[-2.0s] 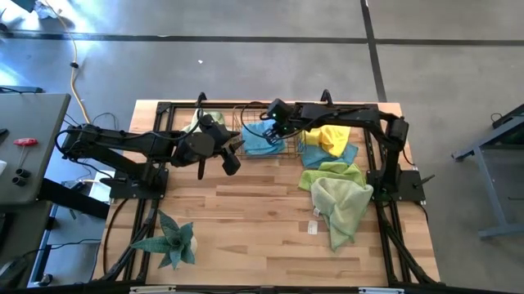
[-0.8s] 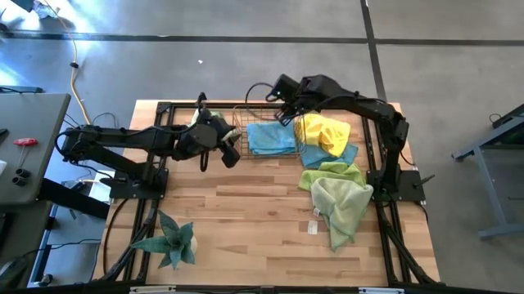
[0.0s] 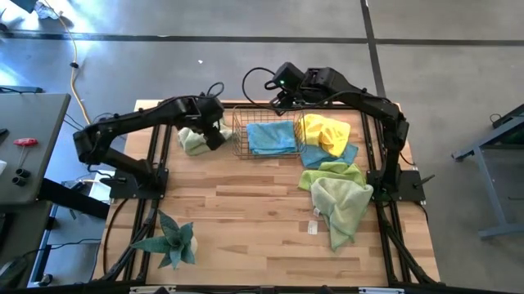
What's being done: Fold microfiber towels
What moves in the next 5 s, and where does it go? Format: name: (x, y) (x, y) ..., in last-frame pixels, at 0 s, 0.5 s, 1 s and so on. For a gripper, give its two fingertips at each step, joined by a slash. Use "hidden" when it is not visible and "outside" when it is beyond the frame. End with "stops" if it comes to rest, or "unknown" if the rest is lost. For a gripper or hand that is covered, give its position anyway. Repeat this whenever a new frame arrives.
pale green towel: (204, 135) (204, 135) (204, 135) (204, 135) (207, 142) (213, 155) (219, 167) (240, 185) (251, 190) (251, 186) (249, 179)
robot's left gripper: (209, 127)/(214, 133) (207, 129)/(213, 139) (202, 131)/(210, 140) (191, 139)/(199, 147) (198, 143)/(200, 145) (197, 153)/(197, 153) (211, 170)/(211, 170) (238, 185)/(238, 185) (243, 187)/(243, 187) (239, 180)/(239, 180) (245, 178)/(245, 178)
robot's right gripper: (283, 97)/(291, 91) (282, 98)/(290, 92) (282, 98)/(290, 92) (282, 98)/(290, 92) (282, 98)/(290, 92) (282, 98)/(290, 92) (282, 98)/(290, 92) (270, 90)/(279, 86) (259, 100)/(267, 96) (262, 147)/(266, 136) (277, 147)/(283, 136)

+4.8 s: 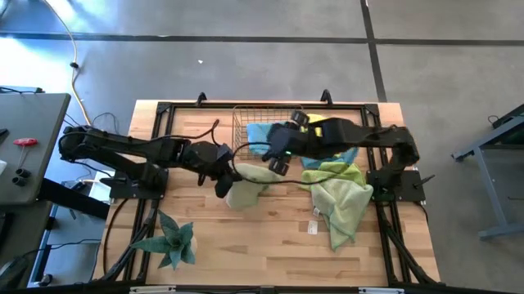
pale green towel: (250, 185) (249, 170) (248, 156) (244, 151) (240, 148) (237, 147) (237, 147) (237, 149) (242, 155) (255, 168) (272, 185)
robot's left gripper: (243, 179)/(243, 179) (243, 174)/(243, 174) (237, 152)/(237, 152) (224, 145)/(224, 145) (223, 143)/(223, 143) (220, 141)/(220, 141) (219, 140)/(219, 140) (219, 141)/(219, 141) (228, 153)/(228, 155) (242, 163)/(243, 170) (252, 152)/(254, 160)
robot's right gripper: (272, 146)/(277, 135) (280, 159)/(284, 148) (283, 161)/(288, 149) (273, 154)/(278, 142) (263, 159)/(266, 147) (262, 158)/(265, 145) (255, 156)/(258, 143) (257, 149)/(257, 147) (269, 152)/(269, 152) (288, 162)/(288, 162) (299, 185)/(299, 185)

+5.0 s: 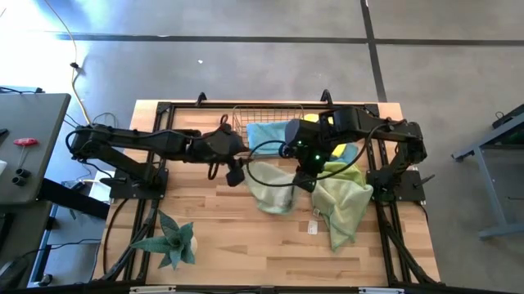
pale green towel: (272, 185) (278, 184) (272, 178) (270, 176) (269, 174) (268, 174) (267, 173) (266, 173) (265, 173) (264, 173) (260, 176)
robot's left gripper: (252, 152)/(254, 160) (268, 153)/(269, 163) (265, 143)/(268, 153) (265, 142)/(267, 152) (262, 134)/(265, 143) (250, 134)/(253, 143) (246, 142)/(249, 150) (248, 156)/(250, 165) (245, 168)/(246, 173) (244, 177)/(244, 178) (233, 175)/(233, 175)
robot's right gripper: (299, 185)/(299, 185) (281, 163)/(281, 163) (271, 156)/(271, 156) (269, 149)/(269, 149) (269, 148)/(269, 148) (267, 149)/(267, 149) (267, 154)/(267, 154) (270, 156)/(270, 156) (271, 156)/(271, 156) (276, 155)/(276, 155) (278, 171)/(278, 171)

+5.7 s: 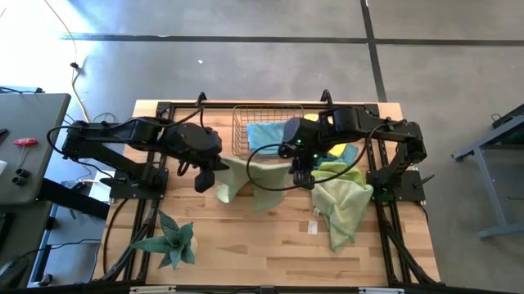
pale green towel: (254, 180) (254, 179) (253, 179) (251, 182) (250, 181) (248, 182) (247, 184) (248, 182) (251, 174) (251, 158) (251, 161)
robot's left gripper: (228, 169)/(228, 169) (228, 177)/(228, 177) (225, 173)/(225, 173) (222, 176)/(222, 176) (221, 173)/(221, 173) (221, 172)/(221, 172) (217, 178)/(217, 178) (213, 169)/(213, 169) (215, 161)/(215, 161) (215, 141)/(215, 141) (214, 143)/(214, 143)
robot's right gripper: (291, 173)/(291, 173) (296, 169)/(296, 169) (297, 160)/(297, 160) (295, 167)/(295, 167) (295, 164)/(295, 164) (294, 165)/(294, 165) (295, 173)/(295, 173) (295, 169)/(295, 169) (293, 148)/(293, 148) (295, 133)/(295, 133) (294, 142)/(294, 142)

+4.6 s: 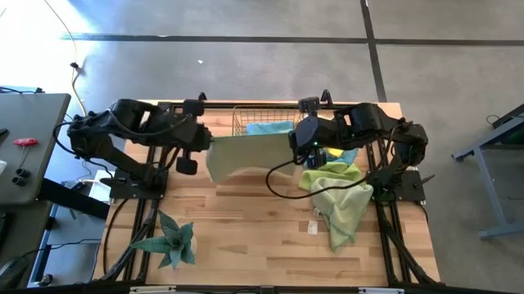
pale green towel: (251, 155) (251, 163) (251, 156) (251, 184) (254, 202) (252, 206) (254, 203) (255, 199) stops
robot's left gripper: (214, 140)/(214, 140) (214, 141)/(214, 141) (214, 138)/(214, 138) (220, 203)/(220, 203) (221, 226)/(221, 226) (226, 233)/(226, 234) (227, 212)/(227, 212) (225, 196)/(225, 196) (224, 190)/(224, 190) (222, 189)/(222, 189) (221, 185)/(220, 187)
robot's right gripper: (295, 132)/(295, 132) (295, 138)/(295, 138) (294, 142)/(294, 141) (303, 199)/(303, 199) (297, 233)/(297, 233) (300, 243)/(300, 243) (293, 200)/(293, 200) (285, 181)/(285, 180) (281, 171)/(281, 171) (280, 173)/(280, 173) (280, 172)/(280, 168)

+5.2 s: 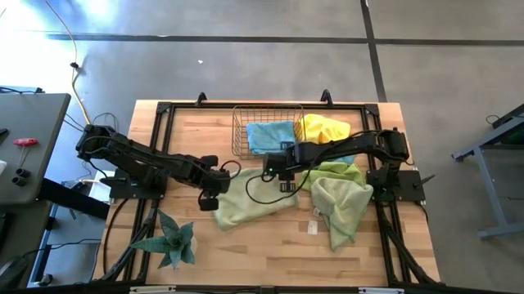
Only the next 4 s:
pale green towel: (255, 195) (254, 195) (253, 195) (252, 194) (251, 193) (250, 195) (249, 198) (251, 203) (251, 206)
robot's left gripper: (218, 183)/(218, 188) (225, 198)/(226, 205) (228, 204)/(228, 212) (226, 213)/(226, 221) (228, 217)/(228, 224) (230, 224)/(230, 231) (223, 230)/(222, 237) (222, 232)/(220, 239) (221, 237)/(219, 243)
robot's right gripper: (282, 173)/(283, 166) (294, 193)/(299, 187) (294, 200)/(300, 198) (294, 206)/(301, 204) (295, 200)/(296, 199) (296, 201)/(296, 201) (304, 201)/(304, 201) (306, 209)/(306, 209) (308, 220)/(311, 213)

